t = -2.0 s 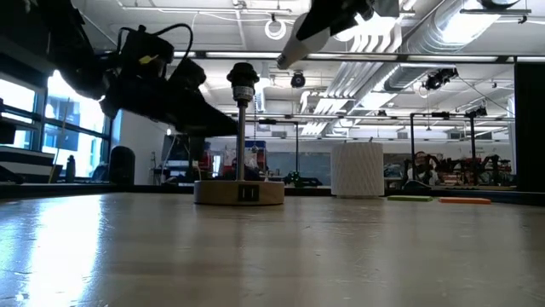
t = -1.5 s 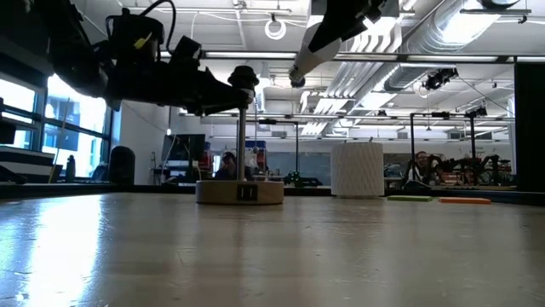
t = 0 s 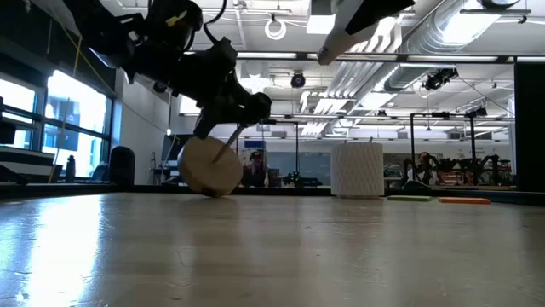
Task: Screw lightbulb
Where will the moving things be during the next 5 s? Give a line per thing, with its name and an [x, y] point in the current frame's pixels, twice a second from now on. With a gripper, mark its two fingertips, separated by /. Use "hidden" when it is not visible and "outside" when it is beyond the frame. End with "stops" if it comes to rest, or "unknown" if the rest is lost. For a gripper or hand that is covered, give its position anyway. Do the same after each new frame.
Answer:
lamp with round wooden base: [223, 148] [222, 148] [220, 147] [220, 144] [222, 142] [221, 142] [224, 143] [228, 144] [228, 138] [231, 132] [234, 131]
white lightbulb: [350, 30] [325, 29] [306, 38] [299, 52] [295, 53] [291, 60] [292, 69] [297, 72] [298, 67] stops
robot's left gripper: [258, 109]/[257, 120] [259, 107]/[257, 119] [261, 104]/[258, 117] [265, 94]/[262, 108] [265, 91]/[261, 105] [261, 85]/[261, 98] [266, 105]/[264, 122] [268, 95]/[271, 110] [272, 92]/[273, 108] [275, 84]/[276, 101] [275, 84]/[274, 101]
robot's right gripper: [348, 28]/[352, 23] [312, 15]/[318, 4] [297, 56]/[305, 44] [293, 61]/[300, 50] [288, 68]/[293, 59] [276, 61]/[293, 60] [276, 73]/[301, 87] [282, 66]/[307, 84] [283, 65]/[307, 87] [290, 61]/[309, 85] [292, 61]/[307, 86]

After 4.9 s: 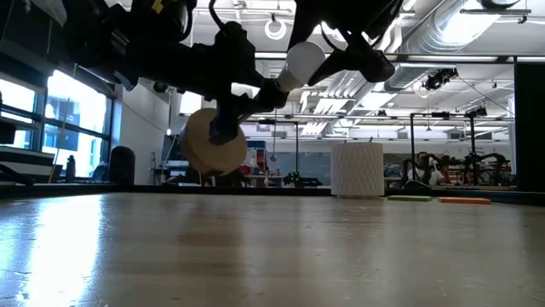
lamp with round wooden base: [232, 130] [238, 137] [289, 150] [282, 156] [278, 156] stops
white lightbulb: [301, 66] [303, 70] [329, 60] [368, 155] [413, 175] [421, 180] [420, 184] [416, 187] [412, 186] [406, 177] [397, 153]
robot's left gripper: [275, 84]/[275, 101] [272, 90]/[271, 104] [278, 91]/[278, 92] [273, 104]/[273, 106] [278, 137]/[277, 138] [287, 136]/[287, 137] stops
robot's right gripper: [291, 62]/[307, 87] [285, 60]/[309, 88] [281, 52]/[308, 86] [291, 29]/[320, 61] [383, 87]/[407, 98] [455, 157]/[465, 153] [450, 173]/[463, 174] [409, 171]/[420, 172] [401, 202]/[417, 194] [395, 203]/[416, 195] [395, 192]/[413, 187]

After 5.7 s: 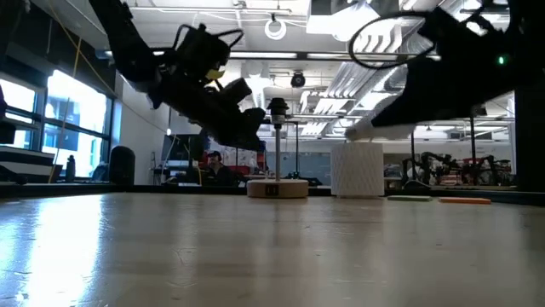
lamp with round wooden base: [278, 156] [278, 156] [272, 150] [267, 143] [263, 141] [263, 151] [264, 154] [263, 151] [262, 150] [261, 148] [260, 144]
white lightbulb: [385, 120] [388, 91] [381, 72] [374, 53] [363, 46] [340, 83] [334, 92] [337, 90] [339, 88] [341, 85] [343, 81]
robot's left gripper: [259, 150]/[262, 151] [267, 124]/[276, 125] [278, 121]/[289, 122] [289, 113]/[295, 116] [291, 122]/[288, 134] [294, 130]/[291, 142] [298, 127]/[296, 139] [302, 124]/[302, 136] [302, 121]/[302, 133] [303, 118]/[302, 131] [302, 110]/[303, 124]
robot's right gripper: [374, 119]/[389, 117] [375, 93]/[391, 93] [375, 92]/[391, 93] [373, 79]/[387, 80] [354, 47]/[366, 46] [332, 98]/[341, 83] [331, 105]/[335, 87] [331, 106]/[335, 88] [325, 106]/[337, 98] [320, 101]/[342, 108] [323, 83]/[348, 102]

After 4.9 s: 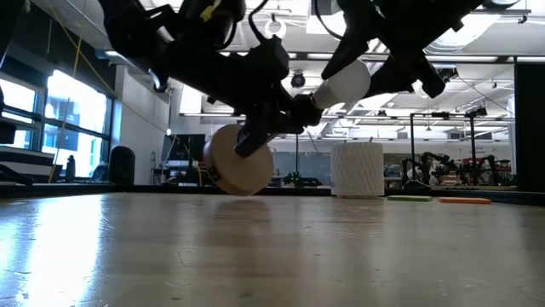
lamp with round wooden base: [260, 147] [261, 133] [265, 121] [283, 119] [267, 144] [255, 146] [243, 148] [247, 144] [255, 138] stops
white lightbulb: [343, 84] [345, 72] [347, 57] [353, 27] [354, 63] [361, 82] [367, 101] [365, 74] [362, 43] [361, 29] [364, 29]
robot's left gripper: [304, 109]/[304, 123] [303, 101]/[303, 116] [311, 81]/[310, 98] [320, 77]/[320, 93] [311, 110]/[311, 122] [307, 123]/[308, 134] [308, 125]/[309, 134] [314, 114]/[313, 120] [314, 91]/[312, 92] stops
robot's right gripper: [325, 84]/[349, 102] [318, 73]/[342, 99] [329, 55]/[346, 87] [331, 56]/[351, 94] [352, 43]/[375, 78] [363, 12]/[371, 31] [396, 77]/[389, 66] [427, 41]/[415, 39] outside [383, 1]/outside [384, 8]/outside

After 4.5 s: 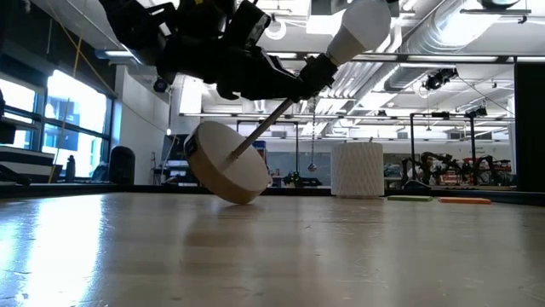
white lightbulb: [361, 29] [364, 29] [365, 32] [366, 34] [366, 39] [364, 39] [366, 39] [363, 42] [358, 50] [353, 46] [351, 43]
robot's left gripper: [315, 89]/[313, 91] [315, 89]/[313, 91] [315, 90]/[312, 92] [314, 92]/[312, 94] [314, 93]/[312, 95] [314, 94]/[311, 96] [314, 94]/[311, 96] [313, 95]/[310, 99] [311, 99]/[309, 106] [308, 92]/[308, 102] [307, 86]/[308, 96]
robot's right gripper: [383, 1]/outside [384, 8]/outside [385, 7]/outside [381, 33]/[356, 11] [376, 47]/[355, 22] [371, 58]/[349, 29] [376, 60]/[351, 31] [368, 57]/[354, 43] [348, 52]/[356, 58] [339, 44]/[357, 61] [330, 25]/[355, 53]

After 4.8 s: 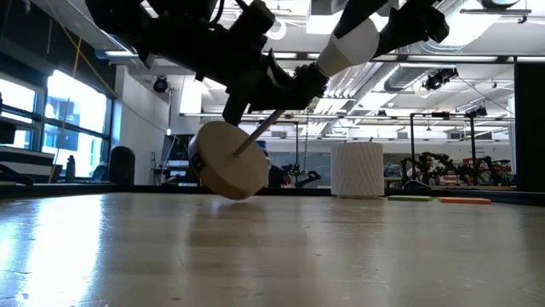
lamp with round wooden base: [254, 136] [254, 136] [255, 136] [254, 136] [254, 136] [253, 133] [249, 130] [249, 130] [251, 129] [244, 125] [244, 125]
white lightbulb: [350, 44] [352, 42] [354, 40] [353, 39] [352, 38] [347, 32] [339, 31] [336, 28] [337, 23] [327, 22] [324, 20]
robot's left gripper: [306, 90]/[307, 100] [306, 90]/[307, 99] [308, 93]/[309, 101] [309, 93]/[310, 100] [309, 93]/[310, 100] [305, 89]/[307, 98] [295, 81]/[300, 90] [295, 80]/[300, 89] [296, 81]/[301, 89] [287, 75]/[293, 83] [288, 77]/[294, 85]
robot's right gripper: [333, 38]/[357, 60] [332, 1]/[353, 31] [369, 14]/outside [383, 40]/[351, 10] [365, 47]/[342, 30] [349, 32]/[349, 39] [330, 17]/[349, 41] [332, 7]/[348, 35] [331, 7]/[347, 35] [322, 18]/[345, 45] [316, 17]/[338, 46]

